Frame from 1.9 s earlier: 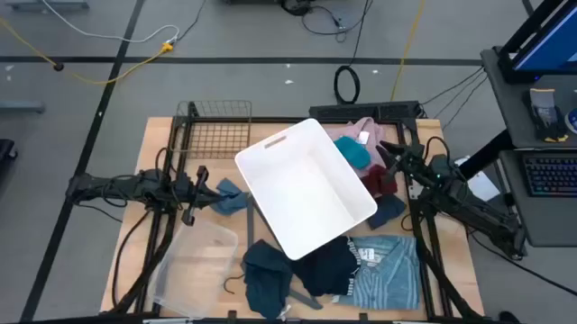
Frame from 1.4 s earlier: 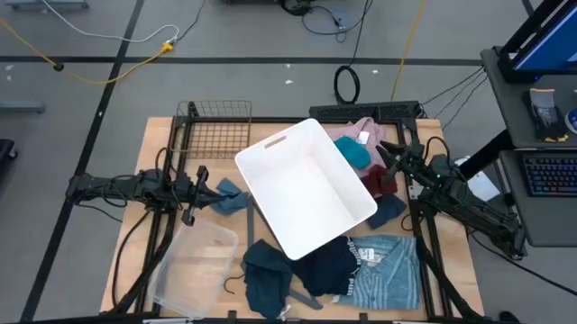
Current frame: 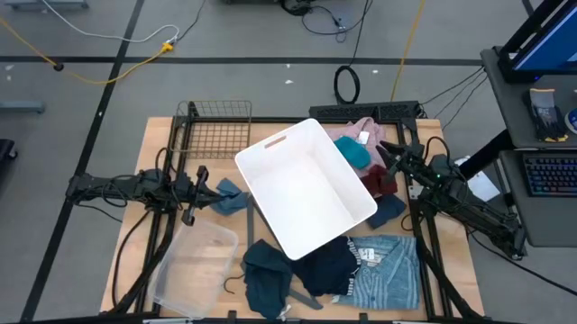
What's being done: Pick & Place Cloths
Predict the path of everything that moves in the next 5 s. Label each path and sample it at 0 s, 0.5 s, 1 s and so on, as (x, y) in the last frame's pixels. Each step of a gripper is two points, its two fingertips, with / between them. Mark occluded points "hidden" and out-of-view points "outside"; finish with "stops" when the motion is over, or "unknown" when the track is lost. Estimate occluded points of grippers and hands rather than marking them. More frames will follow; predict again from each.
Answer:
robot's left gripper: (223, 199)/(223, 200) (223, 199)/(223, 200) (223, 199)/(223, 200) (223, 196)/(223, 197) (224, 186)/(224, 187) (224, 184)/(224, 185) (222, 181)/(222, 182) (222, 181)/(222, 182) (219, 178)/(219, 179) (215, 175)/(215, 176) (215, 175)/(215, 176)
robot's right gripper: (376, 146)/(379, 142) (376, 146)/(379, 142) (376, 146)/(379, 142) (378, 142)/(381, 140) (385, 134)/(388, 132) (384, 138)/(386, 135) (381, 131)/(384, 128) (379, 139)/(384, 134) (389, 165)/(398, 158) (386, 178)/(395, 169) (382, 179)/(394, 171)

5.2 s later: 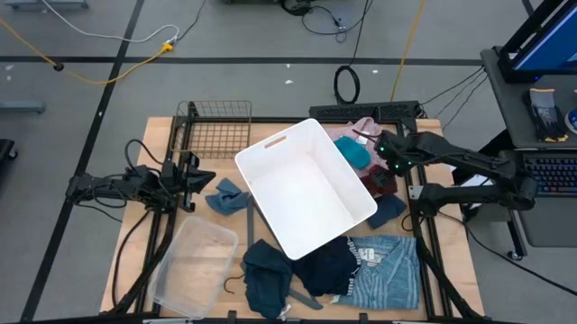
maroon cloth: (379, 181) (379, 183) (378, 182) (374, 169) (364, 127) (345, 98) (312, 126) (301, 143) (297, 151) (301, 152) (304, 154)
robot's left gripper: (215, 175)/(215, 176) (215, 175)/(215, 176) (214, 174)/(214, 175) (211, 171)/(211, 172) (201, 166)/(201, 167) (187, 159)/(186, 160) (185, 155)/(185, 156) (200, 146)/(199, 147) (230, 146)/(230, 147) (260, 165)/(259, 165) (266, 160)/(263, 163)
robot's right gripper: (380, 179)/(393, 172) (382, 185)/(394, 180) (388, 182)/(389, 182) (400, 147)/(400, 147) (398, 84)/(398, 84) (352, 74)/(352, 74) (321, 105)/(321, 105) (304, 118)/(304, 118) (305, 124)/(305, 124) (312, 123)/(312, 123) (313, 125)/(313, 125)

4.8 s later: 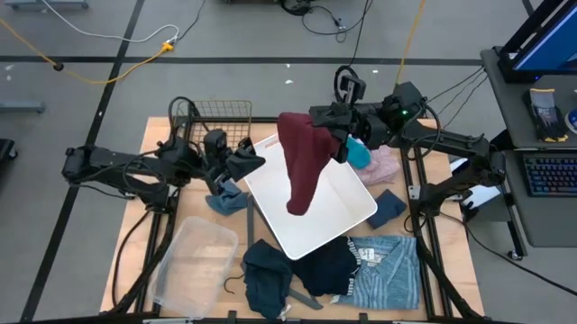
maroon cloth: (305, 155) (304, 153) (307, 161) (300, 158) (299, 161) (294, 163) (274, 153) (242, 124) (222, 114) (211, 108) (217, 120)
robot's left gripper: (264, 162)/(263, 163) (272, 158)/(266, 166) (283, 143)/(278, 153) (295, 146)/(288, 158) (301, 152)/(298, 160) (296, 162)/(296, 162) (274, 155)/(274, 155) (242, 113)/(242, 113) (219, 92)/(219, 92) (209, 88)/(209, 88) (223, 97)/(223, 97)
robot's right gripper: (313, 125)/(313, 125) (313, 125)/(313, 125) (312, 132)/(312, 132) (302, 129)/(302, 129) (297, 129)/(297, 129) (295, 128)/(295, 127) (299, 134)/(298, 125) (306, 146)/(304, 130) stops

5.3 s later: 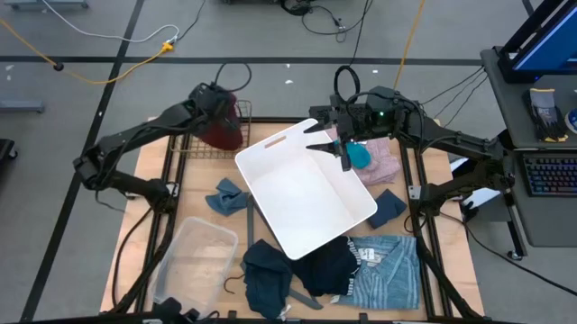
maroon cloth: (221, 127) (225, 133) (228, 136) stops
robot's left gripper: (224, 105)/(224, 105) (227, 123)/(227, 123) (230, 131)/(231, 131) (234, 131)/(236, 134) (229, 123)/(232, 125) (223, 117)/(226, 120) (221, 120)/(224, 123) (226, 126)/(228, 130) (239, 151)/(240, 155) (242, 191)/(242, 196) (248, 224)/(247, 230)
robot's right gripper: (306, 146)/(304, 133) (306, 146)/(304, 133) (306, 146)/(305, 133) (307, 146)/(304, 133) (306, 146)/(304, 133) (309, 143)/(309, 131) (334, 137)/(336, 129) (357, 138)/(358, 137) (371, 135)/(371, 135) stops

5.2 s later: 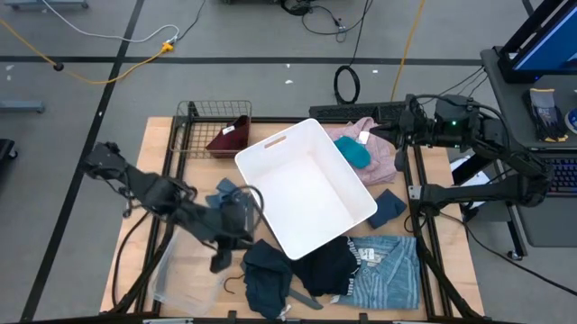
robot's left gripper: (254, 241)/(253, 247) (268, 271)/(269, 277) (274, 289)/(276, 295) (271, 295)/(273, 301) (263, 301)/(265, 306) (264, 301)/(267, 308) (261, 295)/(268, 315) (267, 287)/(269, 306) (264, 290)/(264, 307) (266, 298)/(266, 299) (269, 299)/(269, 299)
robot's right gripper: (369, 131)/(369, 131) (376, 134)/(376, 134) (386, 144)/(386, 144) (381, 148)/(381, 148) (393, 145)/(393, 145) stops

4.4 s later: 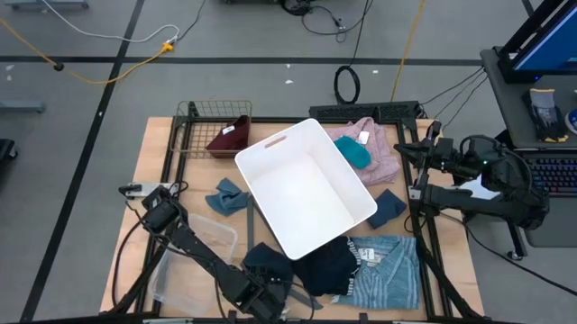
dark teal cloth with white tag: (268, 278) (270, 282) (281, 279) (275, 221) (245, 158) (210, 116) (174, 73) (185, 71) (208, 78) (208, 90) (204, 105)
robot's left gripper: (266, 296)/(266, 301) (268, 299)/(268, 299) (273, 292)/(273, 293) (267, 220)/(267, 220) (235, 152)/(235, 152) (191, 90)/(191, 91) (164, 57)/(164, 57) (192, 51)/(192, 51) (211, 62)/(211, 63) (212, 82)/(213, 82) (210, 94)/(210, 94)

